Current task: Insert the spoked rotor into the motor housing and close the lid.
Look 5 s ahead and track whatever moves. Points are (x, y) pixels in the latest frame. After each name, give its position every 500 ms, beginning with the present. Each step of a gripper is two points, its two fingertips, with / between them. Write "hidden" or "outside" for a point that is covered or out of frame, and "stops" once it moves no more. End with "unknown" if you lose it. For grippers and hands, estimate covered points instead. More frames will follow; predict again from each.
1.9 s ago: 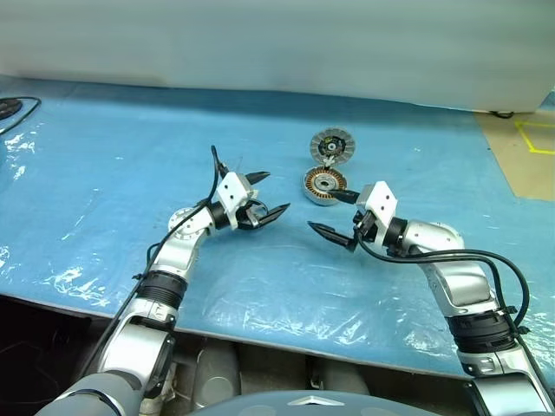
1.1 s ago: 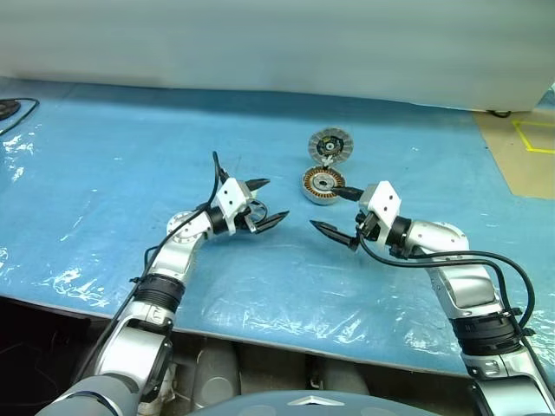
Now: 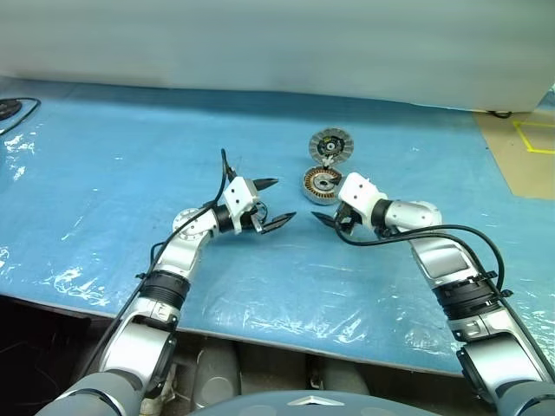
motor housing with copper coils: (324, 185) (333, 185) (319, 210) (314, 220) stops
round metal motor lid: (331, 146) (355, 151) (338, 172) (330, 179) (327, 182) stops
small metal ring: hidden hidden hidden hidden (382, 236) (382, 236) (382, 236) (381, 236) (373, 236) (330, 228) (307, 220)
left gripper: (278, 180)/(297, 212) (281, 178)/(298, 209) (284, 185)/(299, 219) (283, 191)/(298, 226) (290, 196)/(304, 232) (296, 198)/(310, 234) (296, 199)/(308, 235) (293, 201)/(305, 238) (289, 203)/(301, 239) (284, 205)/(297, 240) (283, 205)/(296, 239)
right gripper: (330, 180)/(310, 211) (340, 180)/(323, 200) (327, 203)/(310, 224) (316, 210)/(307, 234) (350, 206)/(342, 226) (392, 208)/(380, 224) (391, 227)/(379, 242) (386, 232)/(375, 245) (377, 233)/(369, 242) (332, 223)/(327, 233) (308, 215)/(305, 225)

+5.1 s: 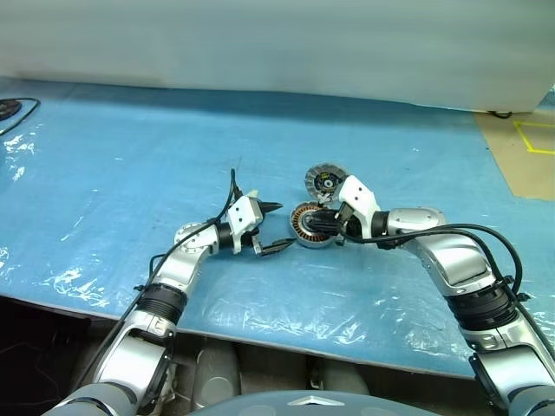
right gripper: (309, 214)/(306, 224) (314, 216)/(310, 225) (313, 215)/(310, 225) (316, 212)/(311, 222) (316, 213)/(311, 223) (316, 213)/(312, 225) (315, 215)/(312, 226) (315, 216)/(312, 227) (314, 211)/(306, 231) (309, 202)/(304, 216) (308, 213)/(306, 218)

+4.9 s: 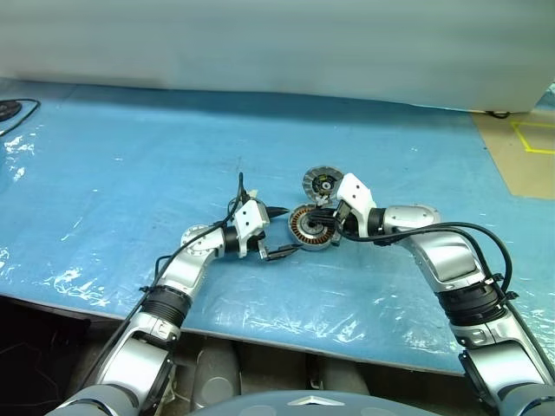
left gripper: (290, 211)/(304, 245) (287, 210)/(300, 244) (285, 208)/(298, 243) (284, 206)/(297, 241) (282, 204)/(296, 238) (280, 196)/(294, 230) (256, 182)/(269, 212) (243, 180)/(250, 198) (247, 192)/(251, 209) (244, 201)/(248, 218) (247, 202)/(251, 219)
right gripper: (308, 212)/(306, 218) (310, 216)/(308, 221) (310, 218)/(308, 224) (311, 221)/(308, 227) (310, 223)/(307, 229) (307, 221)/(305, 225) (306, 224)/(304, 227) stops

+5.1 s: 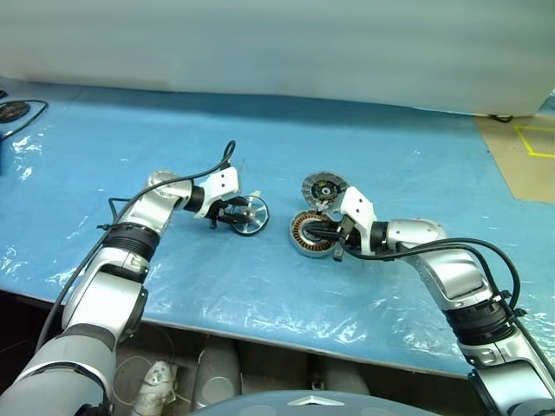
round metal motor lid: (326, 191) (327, 191) (327, 192) (326, 191) (320, 191) (297, 191) (319, 185) stops
spoked rotor: (249, 215) (263, 214) (294, 202) (307, 209) (305, 220) (300, 226) (314, 226) stops
left gripper: (248, 202)/(251, 219) (262, 207)/(262, 216) (292, 198)/(291, 206) (303, 203)/(301, 213) (304, 212)/(303, 223) (300, 218)/(300, 231) (292, 211)/(299, 231) (301, 214)/(304, 225) (311, 215)/(310, 218) (317, 223)/(317, 226) (315, 208)/(314, 211)
right gripper: (304, 225)/(303, 229) (316, 215)/(315, 219) (340, 222)/(339, 226) (342, 224)/(341, 227) (342, 226)/(342, 229) (342, 232)/(341, 236) (342, 231)/(341, 233) stops

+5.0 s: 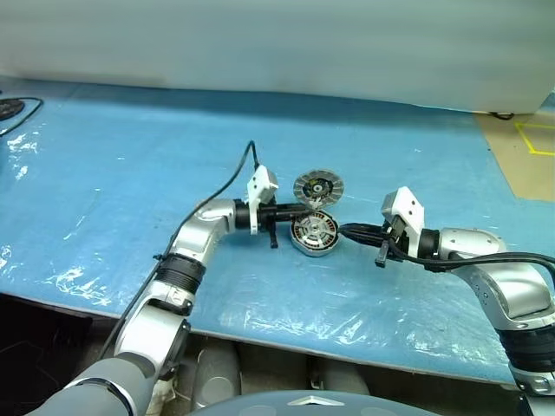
round metal motor lid: (318, 188) (320, 188) (321, 189) (321, 206) (320, 230) (319, 230) (319, 230) (318, 229) (317, 228) (310, 232) (313, 235)
left gripper: (315, 208)/(314, 211) (306, 148)/(306, 151) (321, 153)/(320, 155) (326, 182)/(325, 185) (323, 212)/(321, 215) (320, 197)/(320, 200) (292, 218)/(291, 221) (279, 229)/(278, 231) stops
right gripper: (339, 227)/(338, 231) (342, 241)/(341, 244) (344, 244)/(343, 247) (349, 240)/(348, 243) (347, 230)/(345, 235) (333, 208)/(323, 223) (319, 204)/(300, 234) (316, 209)/(297, 237) (314, 210)/(300, 232) (306, 214)/(292, 239) (309, 216)/(297, 242)

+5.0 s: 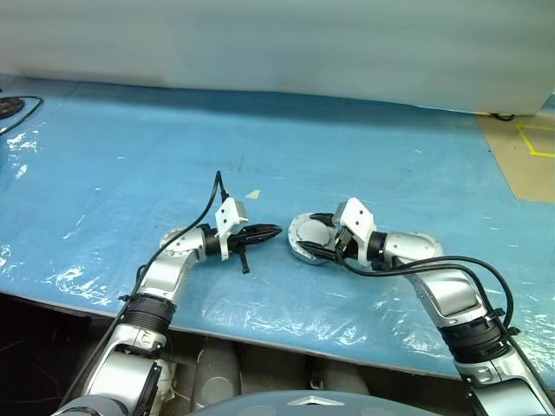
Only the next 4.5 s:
motor housing with copper coils: (313, 240) (313, 240) (313, 240) (314, 241) (314, 241) (315, 242) (313, 248) (309, 263) (295, 255) (294, 251)
round metal motor lid: (313, 235) (313, 235) (313, 235) (314, 236) (314, 236) (315, 237) (314, 243) (309, 256) (292, 249) (292, 245)
left gripper: (283, 228)/(282, 231) (283, 227)/(282, 230) (301, 226)/(300, 229) (298, 229)/(298, 233) (299, 230)/(298, 233) (299, 230)/(298, 233) (301, 230)/(300, 233) (304, 231)/(304, 234) (297, 226)/(297, 230) (298, 219)/(297, 223)
right gripper: (309, 216)/(297, 242) (309, 216)/(297, 242) (309, 217)/(297, 243) (310, 217)/(297, 243) (317, 216)/(301, 239) (328, 215)/(308, 232) (332, 232)/(309, 244) (330, 257)/(310, 265) (312, 256)/(306, 254) (315, 251)/(309, 250)

